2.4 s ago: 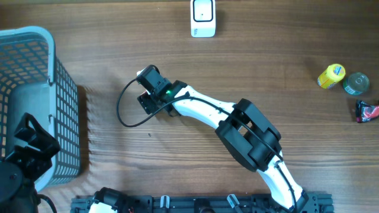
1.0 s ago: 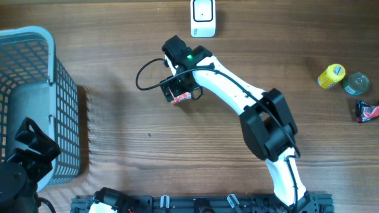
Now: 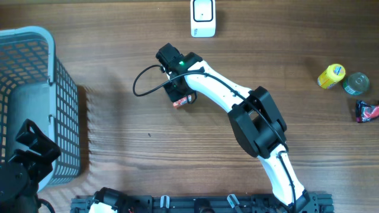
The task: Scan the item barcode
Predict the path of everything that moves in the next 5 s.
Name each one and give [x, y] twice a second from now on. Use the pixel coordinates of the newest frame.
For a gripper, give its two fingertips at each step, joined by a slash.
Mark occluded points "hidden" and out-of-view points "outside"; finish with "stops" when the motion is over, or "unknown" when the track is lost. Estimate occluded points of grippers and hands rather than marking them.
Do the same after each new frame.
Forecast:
small red and white packet: [182, 99] [190, 101] [188, 106] hidden hidden hidden hidden hidden hidden hidden hidden
robot's left gripper: outside/[31, 121] outside/[30, 121] outside/[30, 121] outside/[26, 123] outside/[3, 127] outside outside outside outside outside outside
robot's right gripper: [173, 97]/[182, 92] [191, 108]/[202, 105] [179, 104]/[190, 106] [174, 40]/[184, 39] outside outside outside [193, 1]/outside [193, 0]/outside [195, 1]/outside outside

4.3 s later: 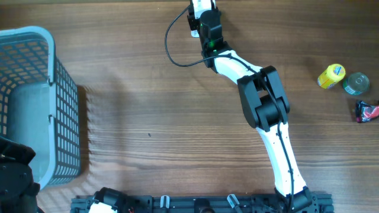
robot's left gripper: outside outside outside/[5, 128] outside/[7, 128] outside outside outside outside/[37, 158] outside/[43, 196] outside/[21, 207] [59, 109]/[94, 105]
robot's right gripper: [194, 0]/outside outside [369, 46]/[378, 55] [371, 89]/outside outside [374, 48]/outside [345, 93]/outside [378, 199]/outside outside [347, 169]/outside [279, 108]/[311, 99]

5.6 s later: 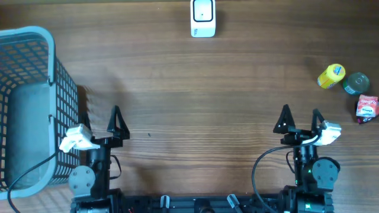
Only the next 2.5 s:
robot's left gripper: [86, 112]/[115, 106] [94, 121]/[120, 113] [88, 117]/[116, 109] stops

